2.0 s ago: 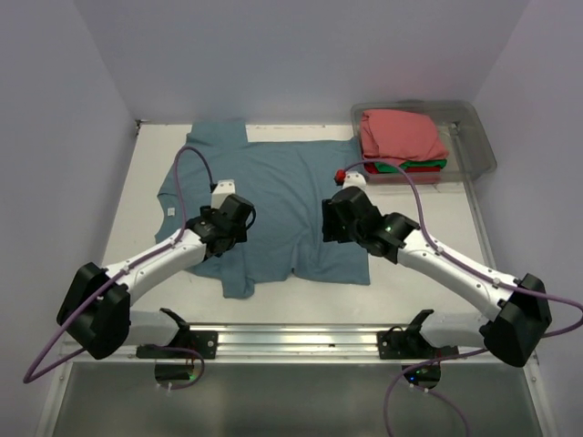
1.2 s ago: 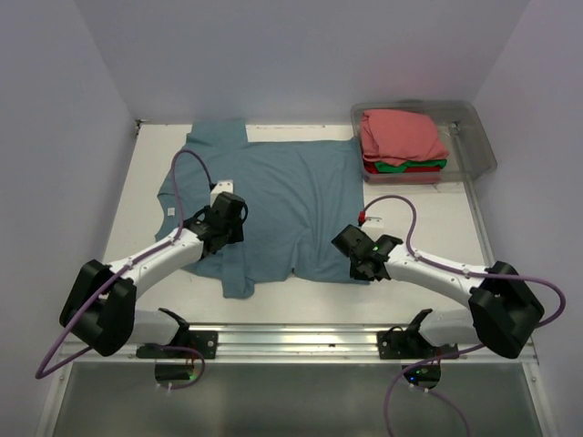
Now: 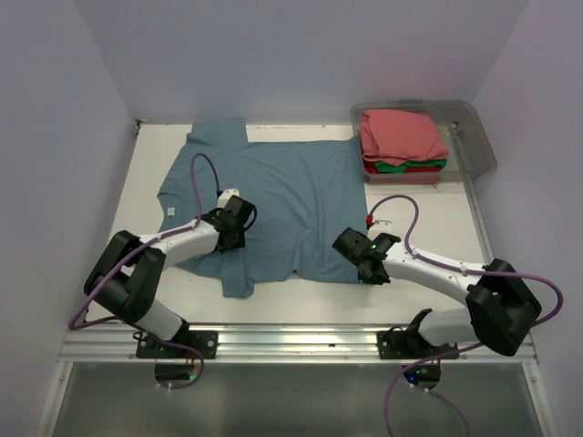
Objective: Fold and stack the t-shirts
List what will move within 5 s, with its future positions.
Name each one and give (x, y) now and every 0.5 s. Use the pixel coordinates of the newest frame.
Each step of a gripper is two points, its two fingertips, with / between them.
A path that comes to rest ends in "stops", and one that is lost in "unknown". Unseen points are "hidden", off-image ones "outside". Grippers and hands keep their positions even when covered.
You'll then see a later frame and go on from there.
robot's left gripper: (223, 241)/(235, 240) (226, 236)/(231, 236) (218, 237)/(218, 237) (188, 250)/(188, 249) (182, 258)/(182, 258) (168, 231)/(168, 231) (150, 226)/(150, 226) (153, 230)/(153, 230) (156, 237)/(156, 236) (153, 238)/(153, 238) (168, 235)/(168, 234)
robot's right gripper: (375, 277)/(375, 277) (375, 278)/(375, 278) (375, 278)/(375, 278) (379, 273)/(379, 273) (371, 277)/(377, 279) (365, 276)/(372, 279) (362, 280)/(370, 282) (360, 282)/(360, 282) (369, 259)/(369, 259) (386, 241)/(386, 241) (382, 237)/(382, 237)

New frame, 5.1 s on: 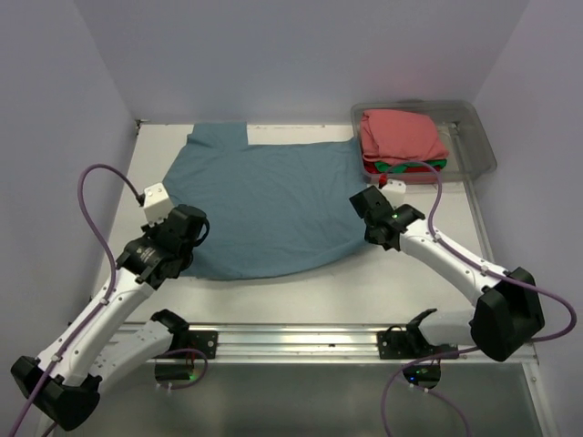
blue t-shirt: (264, 202) (266, 198) (267, 195) stops
robot's left gripper: (171, 233)/(171, 233) (174, 224)/(174, 224) (165, 208)/(165, 208) (165, 186)/(165, 186) (164, 183)/(164, 183) (163, 182)/(163, 182) (167, 176)/(168, 176) (168, 177)/(168, 177) (177, 173)/(177, 173) (183, 175)/(184, 175) (165, 173)/(192, 164)
robot's right gripper: (381, 235)/(381, 235) (380, 224)/(380, 224) (376, 221)/(376, 221) (375, 213)/(375, 213) (375, 215)/(375, 215) (371, 210)/(371, 210) (371, 212)/(371, 212) (371, 210)/(371, 210) (371, 211)/(371, 211) (371, 211)/(371, 211) (362, 207)/(373, 209)

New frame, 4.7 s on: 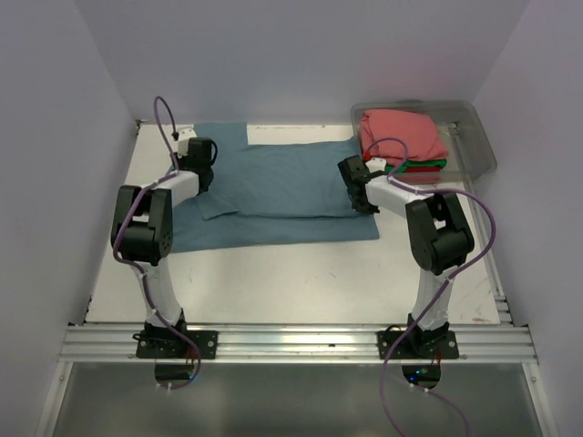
robot's left gripper: (179, 177)/(189, 174) (158, 163)/(187, 151) (160, 174)/(190, 159) (195, 208)/(196, 207) (202, 220)/(209, 216) (206, 214)/(208, 213) (207, 204)/(207, 204) (218, 179)/(218, 179) (231, 175)/(231, 175) (241, 177)/(242, 177) (233, 167)/(247, 166)
robot's right gripper: (370, 210)/(370, 210) (355, 203)/(382, 209) (370, 192)/(372, 193) (316, 216)/(316, 216) (317, 224)/(317, 224) (319, 228)/(319, 228) (321, 228)/(321, 228) (322, 228)/(322, 228) (324, 228)/(324, 228) stops

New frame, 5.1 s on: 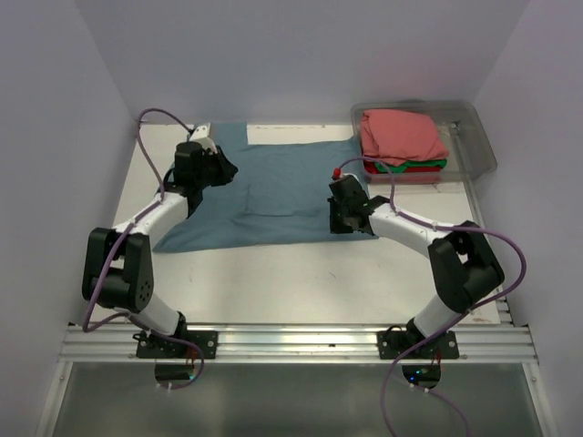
blue t-shirt: (267, 190) (266, 190) (265, 192) (261, 203) (257, 217) (257, 224) stops
robot's left gripper: (235, 170)/(236, 169) (214, 222)/(214, 222) (204, 238)/(204, 238) (198, 250)/(198, 250) (192, 272)/(192, 272) (193, 267)/(193, 267) (194, 194)/(212, 184) (184, 145)/(204, 134) (178, 140)/(198, 131) (188, 144)/(205, 137) (196, 145)/(201, 142)
robot's right gripper: (333, 228)/(333, 228) (347, 228)/(347, 228) (346, 228)/(346, 228) (343, 244)/(343, 244) (340, 258)/(340, 258) (348, 274)/(348, 274) (318, 216)/(349, 214) (318, 208)/(350, 204) (321, 214)/(351, 209) stops

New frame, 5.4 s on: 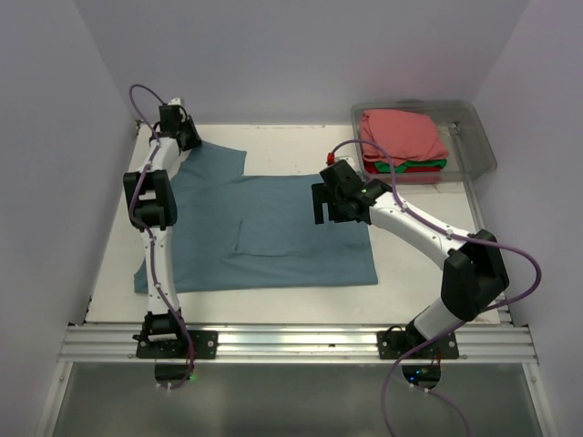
robot's left gripper: (196, 144)/(202, 142) (193, 142)/(207, 137) (194, 142)/(209, 139) (191, 140)/(206, 138) (190, 138)/(205, 136) (191, 141)/(203, 140) (197, 141)/(197, 141) (192, 130)/(192, 130) (195, 132)/(195, 132) (176, 152)/(176, 152) (145, 149)/(145, 149)
robot's right gripper: (321, 217)/(351, 213) (321, 217)/(351, 214) (321, 220)/(351, 216) (321, 220)/(351, 216) (321, 221)/(351, 216) (322, 221)/(351, 216) (323, 221)/(351, 216) (347, 187)/(374, 189) (333, 190)/(357, 189) (326, 174)/(350, 172) (321, 169)/(345, 166)

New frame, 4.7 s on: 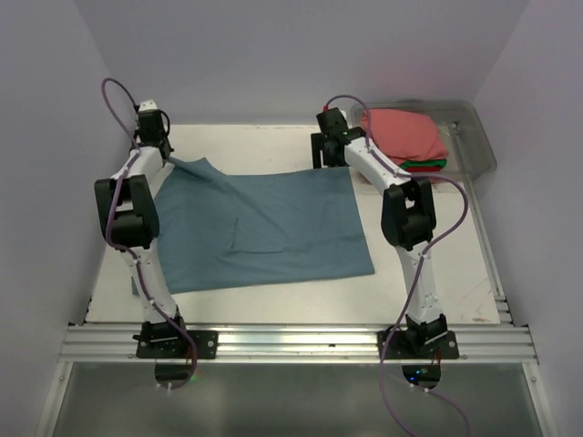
blue t-shirt: (251, 226) (246, 226) (244, 226) (242, 226) (242, 226) (242, 225) (243, 225) (245, 227) (248, 236) (250, 242) (251, 245)
robot's left gripper: (158, 150)/(158, 150) (140, 151)/(140, 151) (131, 153)/(131, 152) (130, 154)/(130, 154) (131, 154)/(131, 154) (139, 151)/(139, 151) (156, 146)/(156, 146) (148, 167)/(148, 167) (143, 180)/(143, 180) (152, 215)/(153, 215) (151, 225)/(151, 225)
robot's right gripper: (322, 166)/(347, 164) (316, 163)/(340, 161) (310, 161)/(333, 159) (315, 153)/(334, 153) (315, 150)/(322, 151) (321, 152)/(321, 152) (327, 141)/(327, 141) (344, 158)/(344, 158) (353, 180)/(353, 180) (352, 192)/(352, 192) (361, 206)/(361, 206)

